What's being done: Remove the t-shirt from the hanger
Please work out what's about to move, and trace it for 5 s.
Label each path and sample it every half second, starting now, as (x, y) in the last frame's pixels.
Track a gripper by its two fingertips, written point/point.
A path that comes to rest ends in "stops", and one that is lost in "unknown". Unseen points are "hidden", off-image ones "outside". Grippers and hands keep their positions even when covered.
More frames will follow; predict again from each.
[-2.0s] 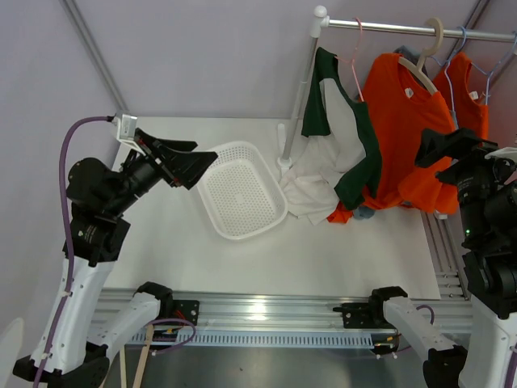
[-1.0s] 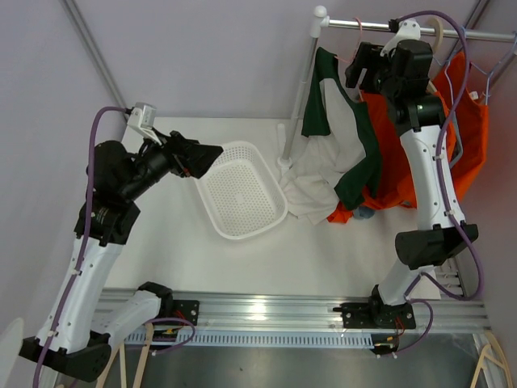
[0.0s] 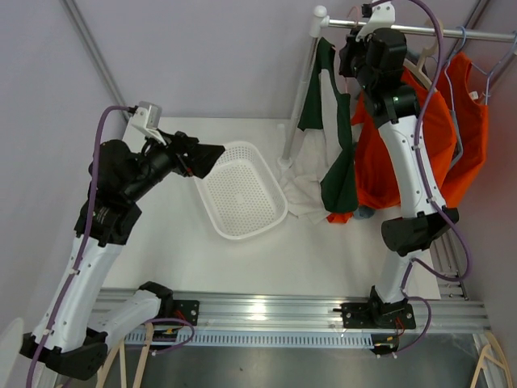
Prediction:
green and white t-shirt: (322, 145) (325, 158) (324, 175) (315, 185) (313, 190) (317, 186) (316, 196) (312, 180) (295, 153) (242, 153) (239, 179)
pink wire hanger: (341, 73) (358, 87) (363, 108) (342, 114) (342, 117) (357, 115) (363, 117) (355, 138) (376, 134) (369, 116) (363, 93)
robot's left gripper: (198, 139)/(223, 146) (198, 133)/(226, 145) (230, 154)/(254, 181) (271, 182)/(288, 217) (295, 191)/(298, 194) (299, 199)/(299, 199) (295, 228)/(295, 228) (303, 157)/(303, 157) (279, 95)/(279, 95) (205, 39)/(205, 39) (220, 95)/(220, 95)
robot's right gripper: (341, 52)/(342, 52) (350, 45)/(350, 45) (387, 83)/(388, 83) (358, 81)/(358, 81) (352, 82)/(353, 82) (386, 75)/(386, 76) (385, 73)/(385, 73) (363, 101)/(363, 101) (392, 93)/(393, 93) (377, 74)/(378, 74) (368, 54)/(368, 54)

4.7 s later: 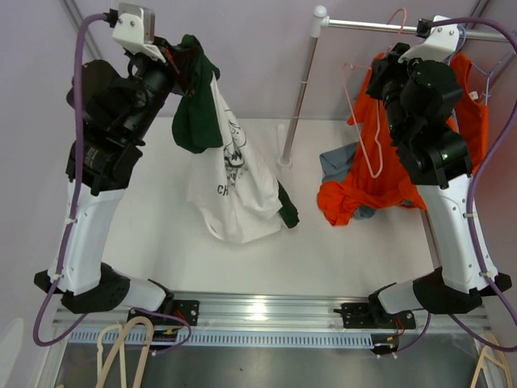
green and white t-shirt: (227, 157) (249, 198) (250, 205) (250, 204) (250, 204) stops
pink wire hanger: (369, 103) (358, 84) (345, 78) (338, 79) (335, 82) (331, 79) (337, 80) (325, 77) (338, 80) (336, 81) (334, 83)
orange t-shirt: (396, 148) (396, 148) (396, 148) (396, 148) (396, 148) (396, 148) (396, 148) (396, 148) (389, 143) (378, 158) (366, 174)
beige hanger: (418, 85) (418, 85) (418, 85) (418, 85) (418, 85) (418, 85) (418, 85) (418, 85) (415, 80) (404, 99) (393, 120)
robot's left gripper: (199, 46)/(199, 46) (227, 136)/(227, 136) (231, 196)/(235, 195) (225, 178)/(252, 176) (236, 149)/(266, 149) (237, 146)/(266, 148) stops
robot's right gripper: (377, 60)/(378, 61) (359, 51)/(360, 51) (341, 45)/(342, 45) (331, 48)/(351, 48) (392, 54)/(434, 58) (445, 65)/(474, 72) (429, 65)/(446, 69) (418, 54)/(432, 56) (421, 52)/(421, 52) (423, 47)/(423, 47) (425, 57)/(425, 57)

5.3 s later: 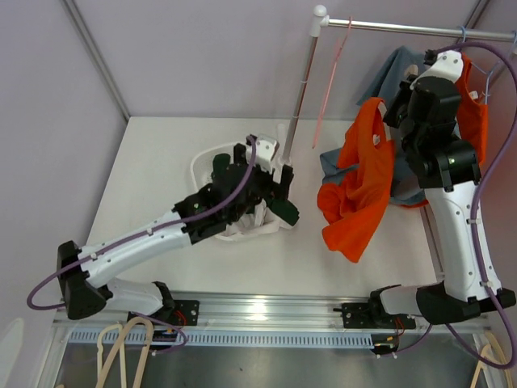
pink wire hanger: (333, 83) (336, 83) (338, 82) (340, 82) (347, 82) (340, 80) (337, 82) (338, 78) (341, 83) (339, 83) (341, 80)
orange t-shirt: (360, 183) (350, 192) (341, 200) (343, 200) (334, 209) (334, 210) (327, 206) (310, 213) (274, 176) (246, 154) (245, 180)
beige hanger: (387, 131) hidden hidden hidden (379, 149) (392, 150) (407, 160) (426, 157) (398, 107) (398, 86) (382, 86)
robot's left gripper: (262, 160)/(292, 174) (272, 193)/(297, 222) (311, 206)/(330, 242) (343, 212)/(343, 212) (310, 236)/(310, 236) (303, 259)/(303, 259) (340, 183)/(340, 183) (298, 195)/(298, 195) (253, 66)/(253, 66) (195, 39)/(195, 39) (190, 90)/(190, 90)
robot's right gripper: (397, 100)/(397, 100) (412, 113)/(412, 114) (399, 108)/(399, 109) (402, 105)/(402, 105) (416, 102)/(417, 103) (413, 105)/(413, 105) (415, 113)/(415, 113) (452, 97)/(452, 97) (410, 58)/(411, 58) (414, 33)/(414, 33) (389, 42)/(390, 42)

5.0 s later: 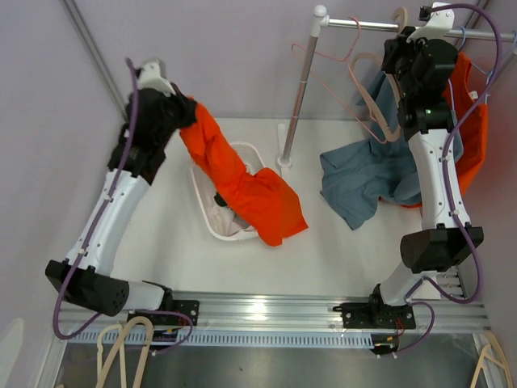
orange t-shirt: (246, 182) (262, 204) (261, 204) (258, 203) stops
beige hanger: (380, 86) (366, 85) (365, 87) (369, 86) (392, 83) (411, 87) (403, 86) (396, 82) (386, 81) (376, 86) (349, 83)
robot's left gripper: (196, 102)/(196, 102) (245, 180)/(245, 180) (244, 196)/(263, 195) (218, 151)/(249, 150) (220, 161)/(251, 165) (222, 167)/(253, 172) (224, 168)/(255, 174) stops
robot's right gripper: (389, 42)/(389, 42) (371, 42)/(371, 42) (366, 43)/(367, 43) (361, 42)/(384, 43) (464, 47)/(497, 58) (455, 74)/(482, 84) (418, 65)/(429, 67) (408, 57)/(414, 58) (390, 56)/(397, 56) (368, 54)/(374, 54) (334, 59)/(342, 58)

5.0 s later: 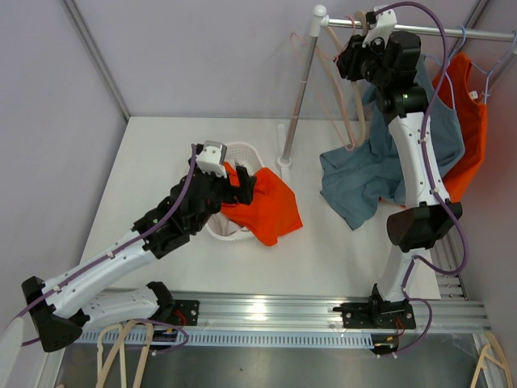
grey-blue t-shirt: (394, 147) (394, 147) (394, 147) (394, 147) (393, 147) (386, 147) (380, 144) (359, 181) (356, 189) (350, 194) (343, 201)
blue wire hanger: (446, 94) (446, 94) (446, 94) (446, 94) (445, 93) (436, 89) (427, 94) (394, 159) (394, 169) (391, 171) (387, 173)
robot's left gripper: (224, 170)/(255, 177) (224, 171)/(255, 178) (226, 172)/(256, 179) (231, 174)/(261, 182) (239, 176)/(268, 184) (238, 172)/(268, 181) (231, 169)/(262, 178) (275, 188)/(300, 213) (325, 227)/(346, 261) (335, 202)/(353, 226) (348, 233)/(348, 233)
robot's right gripper: (334, 59)/(342, 58) (350, 66)/(361, 64) (427, 71)/(443, 72) (440, 68)/(453, 71) (435, 65)/(446, 67) (438, 56)/(438, 56) (431, 55)/(431, 55) (410, 127)/(410, 127) (423, 140)/(423, 140) (419, 139)/(419, 139) (420, 135)/(420, 135)

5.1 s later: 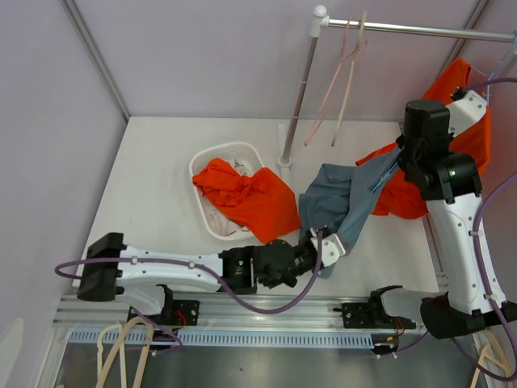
grey-blue t-shirt: (343, 202) (343, 213) (343, 210) (335, 210) (321, 198) (272, 142) (230, 135) (218, 147) (226, 140) (234, 147) (245, 168)
blue wire hanger: (386, 174) (390, 178) (392, 177) (393, 173) (389, 138) (386, 98) (382, 83) (371, 80) (361, 77) stops
robot's left gripper: (344, 240)/(344, 240) (324, 261)/(324, 261) (352, 210)/(352, 210) (348, 207)/(348, 207) (297, 152)/(297, 152) (246, 24)/(246, 24) (149, 18)/(149, 18) (210, 88)/(210, 88) (205, 32)/(205, 32) (228, 67)/(228, 67) (236, 151)/(236, 151)
robot's right gripper: (419, 135)/(419, 135) (426, 138)/(426, 138) (397, 135)/(397, 135) (411, 139)/(411, 139) (392, 100)/(392, 100) (394, 51)/(394, 51) (381, 50)/(381, 50) (369, 40)/(369, 40) (359, 47)/(359, 47) (356, 49)/(356, 49) (356, 50)/(356, 50)

